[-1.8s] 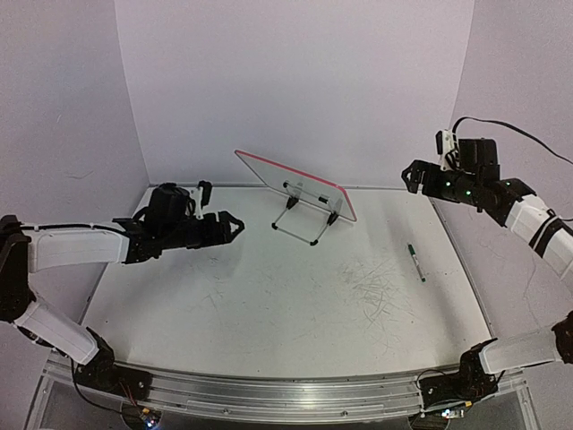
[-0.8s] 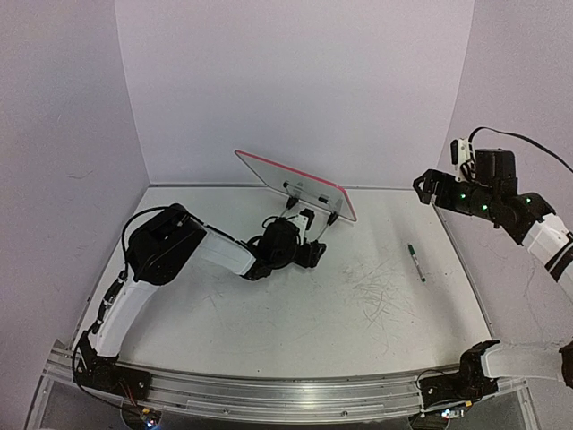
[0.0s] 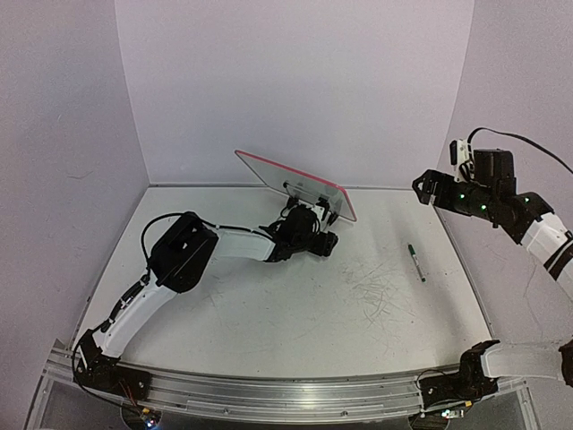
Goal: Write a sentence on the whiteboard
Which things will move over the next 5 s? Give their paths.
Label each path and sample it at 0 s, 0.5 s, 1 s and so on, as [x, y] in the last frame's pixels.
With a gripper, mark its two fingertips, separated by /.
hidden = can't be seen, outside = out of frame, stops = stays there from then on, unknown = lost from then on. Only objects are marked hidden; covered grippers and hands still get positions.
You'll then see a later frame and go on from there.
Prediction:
red-framed whiteboard with stand: [296, 189] [296, 189] [296, 189] [296, 189] [296, 189] [295, 192] [292, 199] [288, 205] [275, 209] [268, 211] [268, 211]
left gripper: [336, 243]/[337, 236] [317, 252]/[317, 245] [292, 259]/[292, 253] [281, 249]/[281, 243] [276, 232]/[275, 228] [269, 215]/[267, 212] [259, 198]/[258, 194] [250, 183]/[248, 179] [238, 178]/[236, 175] [239, 180]/[237, 176] [246, 184]/[244, 179]
right gripper: [412, 186]/[414, 182] [408, 190]/[410, 186] [362, 213]/[364, 209] [345, 211]/[346, 207] [344, 198]/[343, 193] [338, 197]/[337, 191] [326, 213]/[327, 208] [315, 228]/[318, 224] [301, 240]/[303, 236] [301, 253]/[301, 248] [306, 265]/[305, 258]

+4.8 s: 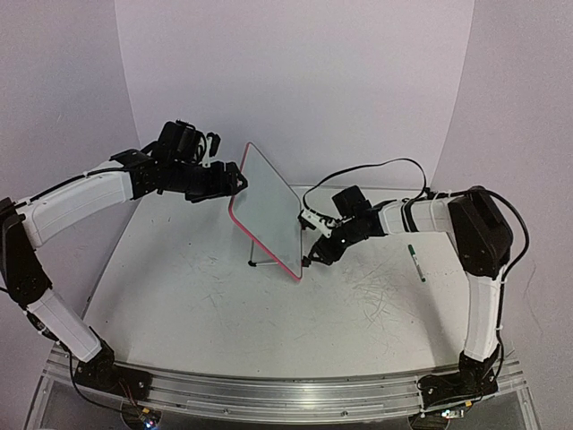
red-framed whiteboard with stand: [268, 211] [268, 211] [277, 216] [289, 223] [297, 231] [298, 233] [298, 233] [298, 233] [297, 234] [293, 236] [288, 237]
left gripper: [247, 185]/[245, 180] [244, 183]/[242, 178] [231, 182]/[229, 177] [216, 183]/[215, 178] [207, 190]/[206, 186] [202, 197]/[200, 193] [212, 208]/[210, 203] [223, 220]/[221, 216] [227, 232]/[226, 227] [229, 232]/[226, 227] [232, 230]/[229, 225]
right gripper: [309, 261]/[307, 255] [304, 270]/[303, 261] [303, 280]/[300, 272] [301, 294]/[297, 286] [291, 308]/[287, 301] [285, 306]/[284, 299] [328, 234]/[329, 228] [349, 197]/[351, 193] [346, 203]/[348, 199] [343, 206]/[346, 202] [340, 206]/[344, 203]

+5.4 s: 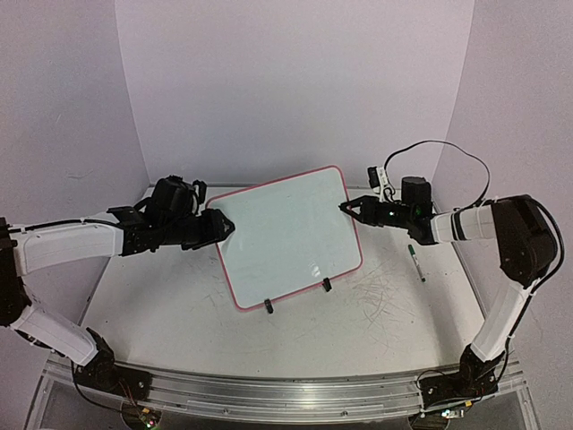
red-framed whiteboard with stand: [284, 237] [281, 241] [274, 248] [272, 246] [271, 226] [267, 237] [262, 245] [256, 248] [253, 249] [254, 249] [260, 248]
left gripper: [235, 228]/[230, 223] [230, 227]/[225, 221] [218, 237]/[214, 231] [216, 224]/[212, 219] [224, 198]/[220, 193] [211, 224]/[208, 220] [205, 253]/[202, 249] [198, 260]/[195, 256] [195, 260]/[193, 256] [203, 263]/[199, 258] [207, 268]/[203, 263]
right gripper: [338, 207]/[342, 204] [340, 216]/[343, 212] [333, 219]/[335, 217] [335, 220]/[338, 218] [321, 208]/[323, 204] [322, 211]/[324, 207] [324, 226]/[326, 222] [312, 258]/[313, 254] [305, 286]/[303, 280] [301, 289]/[301, 284] [306, 288]/[305, 282]

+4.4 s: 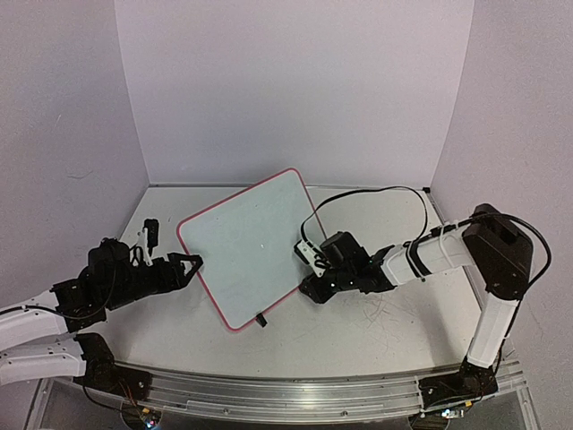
red-framed whiteboard with stand: [253, 249] [255, 249] [289, 240] [317, 238] [318, 238] [316, 239] [314, 240] [308, 241] [302, 243] [310, 243] [321, 242]
left gripper: [203, 262]/[199, 257] [205, 266]/[201, 262] [220, 278]/[218, 272] [255, 255]/[252, 251] [270, 258]/[268, 253] [263, 260]/[261, 257] [260, 262]/[258, 259] [254, 265]/[252, 261] [248, 268]/[246, 264] [249, 266]/[247, 262] [236, 254]/[234, 250]
right gripper: [301, 289]/[301, 284] [303, 288]/[302, 281] [329, 291]/[326, 285] [348, 295]/[344, 289] [348, 292]/[344, 287] [345, 290]/[343, 286] [344, 290]/[342, 286] [344, 291]/[342, 287] [344, 292]/[341, 288] [350, 292]/[347, 288] [358, 296]/[353, 292]

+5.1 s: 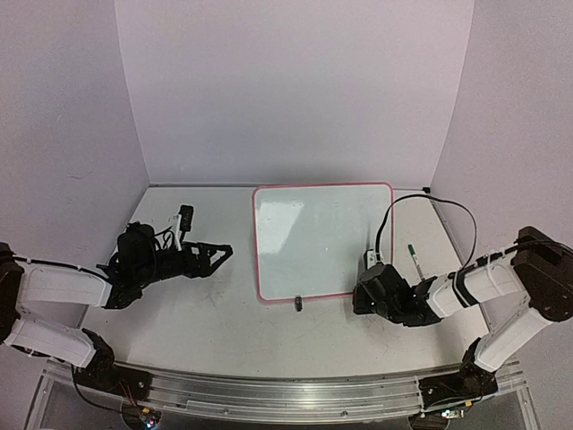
white marker pen: [416, 263] hidden [416, 263] [418, 263] [425, 261] [431, 202] [319, 290] [309, 296] [304, 297] [301, 267] [294, 197]
green marker cap: [411, 249] hidden [411, 249] [411, 249] hidden [431, 170] [299, 272] [288, 281] [283, 283] [276, 255] [261, 194]
left gripper: [233, 252]/[231, 247] [227, 242]/[225, 237] [224, 235]/[221, 230] [223, 224]/[220, 218] [221, 215]/[218, 209] [226, 218]/[223, 213] [256, 248]/[254, 243] [274, 269]/[277, 262] [283, 281]/[286, 274] [279, 259]/[280, 253] [265, 196]/[264, 192]
right gripper: [360, 297]/[354, 293] [375, 256]/[375, 250] [418, 237]/[417, 232] [417, 253]/[408, 250] [424, 253]/[418, 251] [429, 194]/[429, 189] [306, 284]/[310, 279] [295, 291]/[299, 285] [291, 292]/[294, 286] [293, 270]/[295, 264] [300, 220]/[301, 214]

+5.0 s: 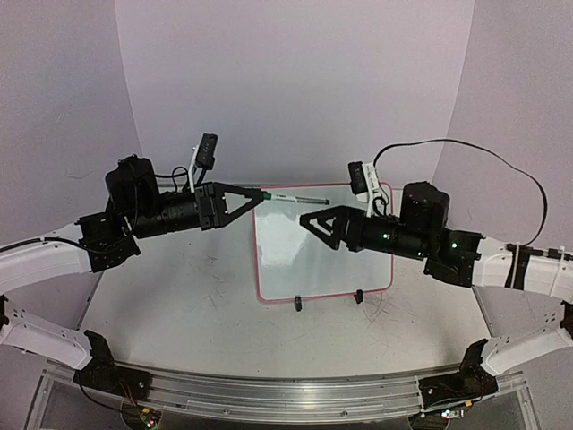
white marker pen: [294, 199] [296, 185] [298, 189] [300, 195] [301, 200] [321, 200] [342, 197] [357, 191] [372, 185] [379, 183] [377, 184]
green marker cap: [261, 195] [262, 185] [265, 189] [266, 193] [267, 198] [246, 194] [228, 190] hidden hidden hidden hidden
left gripper: [265, 197]/[264, 193] [265, 188]/[264, 183] [268, 191]/[267, 187] [269, 196]/[268, 191] [270, 200]/[269, 196] [249, 196]/[248, 192] [229, 202]/[229, 199] [222, 234]/[222, 231] [214, 266]/[215, 263] [210, 283]/[212, 279] [210, 288]/[213, 279]
right gripper: [300, 222]/[302, 217] [295, 198]/[297, 189] [290, 195]/[293, 186] [289, 199]/[292, 192] [288, 204]/[291, 197] [312, 203]/[315, 197] [337, 199]/[339, 193] [351, 193]/[353, 188] [365, 187]/[367, 182] stops

